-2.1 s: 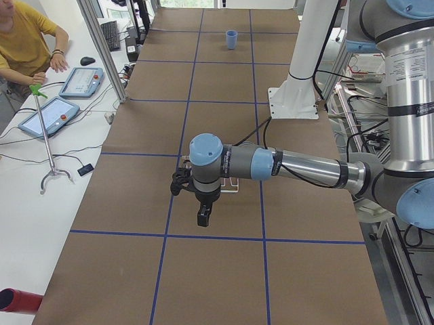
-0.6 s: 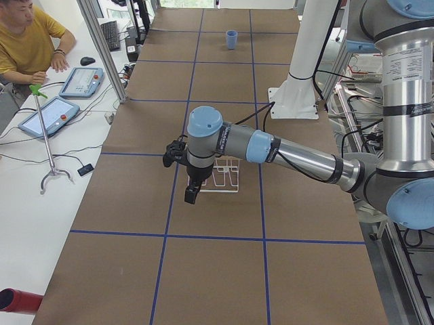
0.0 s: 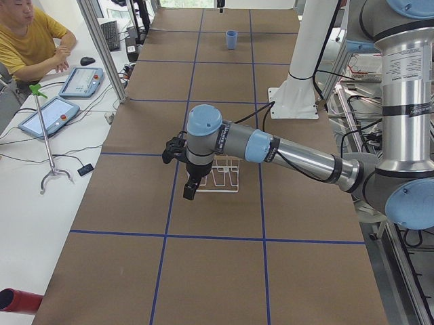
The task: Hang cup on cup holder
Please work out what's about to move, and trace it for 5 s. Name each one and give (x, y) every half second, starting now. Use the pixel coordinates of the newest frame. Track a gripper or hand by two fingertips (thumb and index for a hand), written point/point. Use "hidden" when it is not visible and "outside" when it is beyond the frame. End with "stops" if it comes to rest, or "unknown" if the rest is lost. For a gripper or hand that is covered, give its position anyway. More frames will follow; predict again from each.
light blue cup: (231, 40) (231, 40) (231, 40) (231, 40) (227, 39) (215, 36) (202, 34) (202, 28) (213, 26) (228, 24) (234, 24)
hand on the left: (65, 51)/(70, 54) (67, 52)/(72, 56) (69, 53)/(74, 57) (70, 53)/(75, 58) (70, 53)/(74, 58) (69, 53)/(74, 57) (69, 52)/(73, 56) (69, 52)/(74, 56) (69, 52)/(74, 56) (68, 52)/(72, 56) (43, 40)/(45, 40)
robot's left gripper: (190, 198)/(201, 177) (191, 197)/(201, 176) (191, 197)/(201, 177) (191, 197)/(201, 176) (188, 193)/(199, 173) (174, 173)/(187, 154) (169, 134)/(182, 118) (184, 93)/(192, 74) (206, 65)/(208, 43) (222, 56)/(221, 35) (233, 48)/(230, 26)
robot's right gripper: (221, 15)/(218, 11) (227, 27)/(225, 22) (230, 35)/(228, 29) (230, 37)/(229, 35) (227, 34)/(227, 34) (212, 31)/(212, 31) (201, 29)/(201, 29) (201, 28)/(201, 28) (212, 29)/(211, 29) (224, 30)/(224, 31) (233, 32)/(232, 33)

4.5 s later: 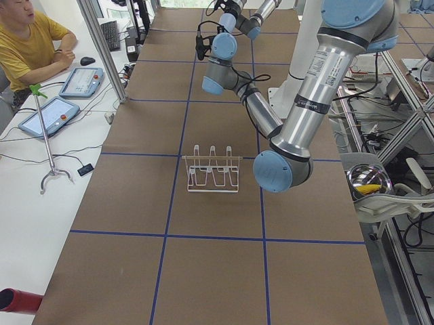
light blue cup: (227, 24) (233, 24) (239, 24) (243, 25) (245, 26) (245, 26) (245, 26) (244, 26) (242, 24) hidden hidden
hand on the left: (70, 53)/(75, 57) (45, 41)/(47, 41) (19, 29)/(19, 25) (12, 26)/(9, 21) (10, 26)/(5, 21) stops
hand on the right: (54, 58)/(58, 65) (53, 61)/(57, 68) (52, 65)/(57, 71) (50, 66)/(54, 71) stops
robot's left gripper: (221, 57)/(220, 36) (232, 48)/(229, 27) (235, 43)/(231, 22) (238, 43)/(235, 21) (241, 42)/(238, 21) (241, 41)/(238, 21) (240, 38)/(238, 23) (240, 39)/(238, 23) (237, 37)/(235, 22) (230, 35)/(228, 20) (219, 43)/(218, 27)
robot's right gripper: (224, 30)/(223, 31) (232, 32)/(232, 33) (237, 33)/(237, 34) (238, 33)/(237, 33) (239, 35)/(239, 36) (241, 36)/(240, 36) (241, 35)/(241, 36) (242, 32)/(241, 34) (246, 21)/(238, 36) (236, 25)/(229, 38) (216, 31)/(212, 38)

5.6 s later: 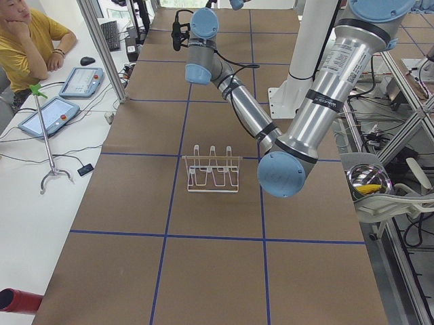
light blue cup: hidden hidden (182, 102) (190, 117) (199, 134) (198, 136) (197, 139) (196, 142) (195, 145) (195, 149) (196, 152)
hand on the left: (10, 26)/(5, 22) (14, 26)/(12, 21) (18, 26)/(19, 20) (19, 27)/(21, 20) (20, 27)/(20, 21) (19, 28)/(20, 21) (19, 29)/(20, 21) (19, 30)/(20, 22) (19, 31)/(20, 23) (19, 32)/(22, 25) (26, 34)/(31, 28)
robot's left gripper: (202, 56)/(202, 40) (188, 73)/(190, 58) (177, 94)/(180, 81) (186, 122)/(191, 110) (193, 131)/(198, 120) (196, 135)/(200, 125) (195, 136)/(199, 126) (190, 139)/(195, 129) (187, 145)/(192, 135) (188, 148)/(193, 139) (189, 152)/(193, 143)
robot's right gripper: (203, 23)/(204, 23) (208, 18)/(207, 14) (213, 15)/(211, 10) stops

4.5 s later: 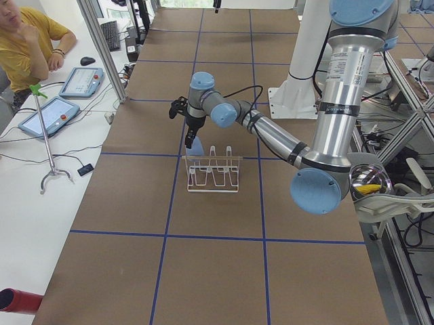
hand on the left: (18, 32)/(21, 24) (25, 34)/(30, 28) (31, 36)/(39, 31) (34, 35)/(44, 31) (37, 34)/(49, 31) (29, 33)/(35, 27) (21, 32)/(22, 25) (15, 32)/(13, 26) stops
robot's left gripper: (188, 148)/(193, 138) (189, 152)/(193, 142) (189, 153)/(194, 142) (185, 152)/(191, 138) (168, 166)/(179, 152) (168, 194)/(180, 175) (179, 223)/(188, 201) (195, 230)/(202, 206) (199, 233)/(206, 210) stops
robot's right gripper: (216, 15)/(214, 10) (216, 15)/(214, 10) (216, 16)/(215, 10) (216, 15)/(216, 9) (219, 13)/(218, 7) (221, 8)/(218, 2) stops

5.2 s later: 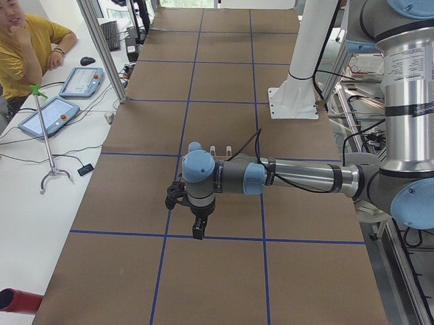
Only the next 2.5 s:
hand on the left: (13, 33)/(11, 27) (19, 48)/(19, 46) (26, 63)/(28, 64) (32, 78)/(36, 83) (33, 81)/(36, 86) (33, 82)/(36, 87)

